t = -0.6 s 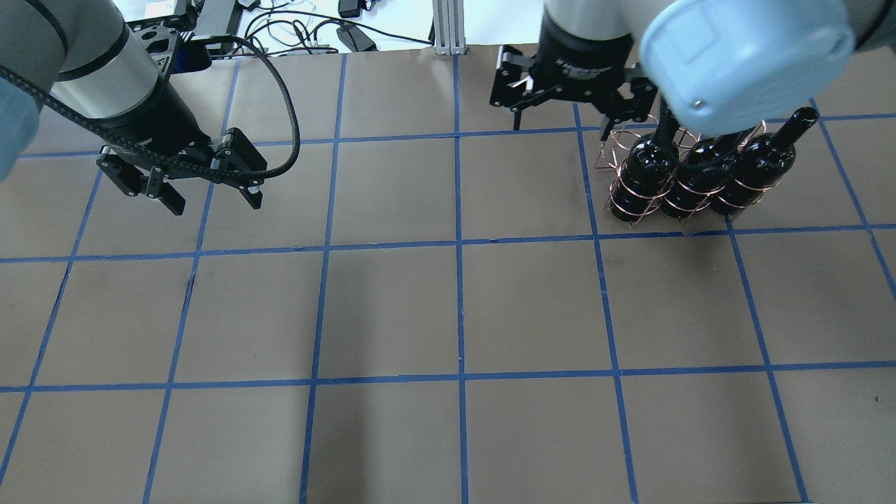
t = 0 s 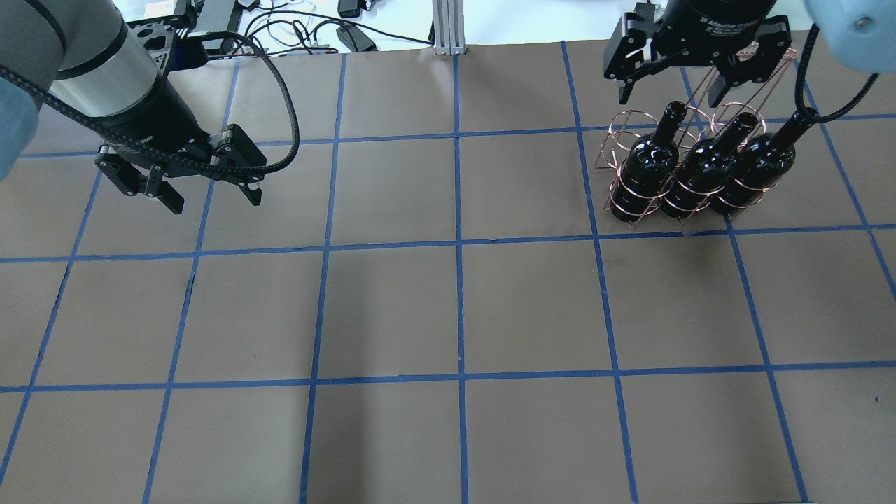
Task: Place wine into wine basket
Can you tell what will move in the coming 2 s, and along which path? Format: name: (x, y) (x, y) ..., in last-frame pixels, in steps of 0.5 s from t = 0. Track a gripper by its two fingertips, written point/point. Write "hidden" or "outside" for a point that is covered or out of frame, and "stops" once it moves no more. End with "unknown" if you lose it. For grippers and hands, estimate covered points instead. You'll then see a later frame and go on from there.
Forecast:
robot's right gripper: (624, 97)/(707, 101) (635, 105)/(719, 108) (638, 127)/(721, 122) stops

